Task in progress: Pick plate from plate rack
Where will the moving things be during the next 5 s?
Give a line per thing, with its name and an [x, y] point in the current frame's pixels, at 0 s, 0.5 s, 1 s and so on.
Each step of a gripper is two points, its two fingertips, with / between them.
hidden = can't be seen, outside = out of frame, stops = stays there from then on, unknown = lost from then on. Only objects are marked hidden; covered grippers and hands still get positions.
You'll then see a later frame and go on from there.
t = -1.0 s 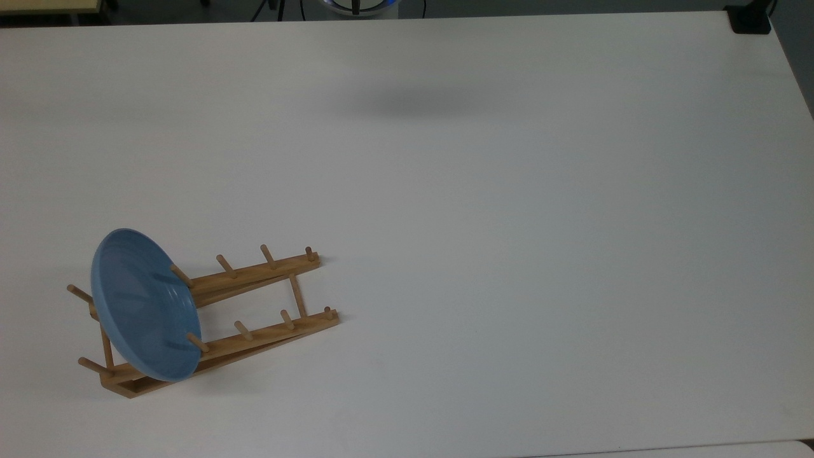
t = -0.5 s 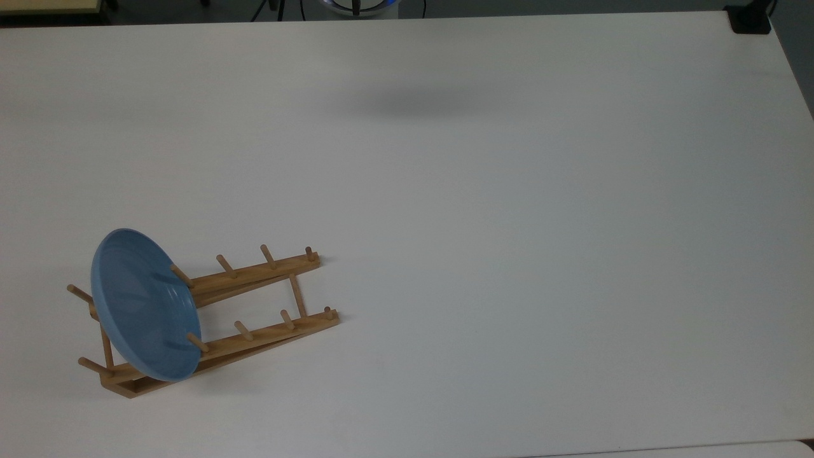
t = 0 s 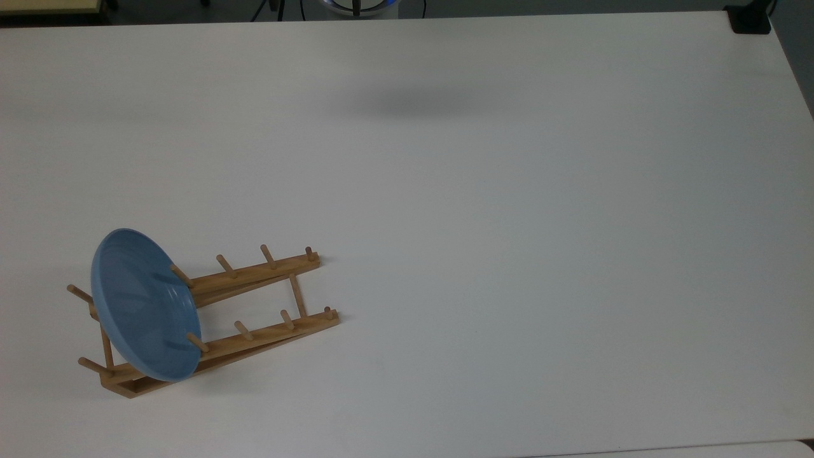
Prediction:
blue plate: [145, 305] [145, 305] [145, 305] [145, 305] [145, 305] [145, 305] [145, 305] [141, 303] [130, 293] [133, 262] [188, 181]
wooden plate rack: [210, 321] [210, 321] [210, 321] [210, 321] [210, 321] [210, 321] [210, 321] [210, 320] [215, 316] [228, 304] [228, 304]
gripper: [279, 7]/[355, 13] [279, 8]/[354, 13] [262, 19]/[337, 13] [177, 44]/[260, 48] [83, 139]/[167, 151] [60, 195]/[140, 209] [74, 231]/[136, 243] [92, 243]/[114, 247] [74, 237]/[81, 239] [51, 217]/[57, 219] [117, 133]/[122, 134]

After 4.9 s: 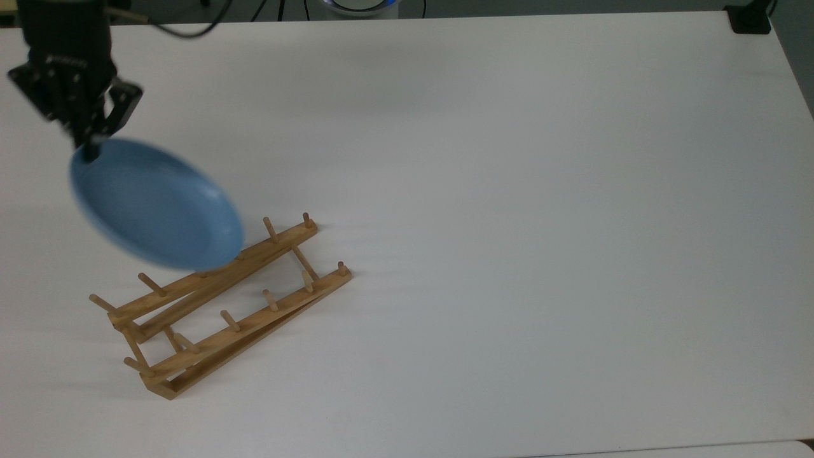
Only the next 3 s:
blue plate: [156, 204] [281, 112] [369, 124] [385, 151] [390, 157] stops
gripper: [86, 157]/[91, 158] [213, 84]/[218, 85] [313, 118]/[317, 117] [331, 143]/[335, 143] [322, 146]/[346, 145] [288, 107]/[347, 110] outside

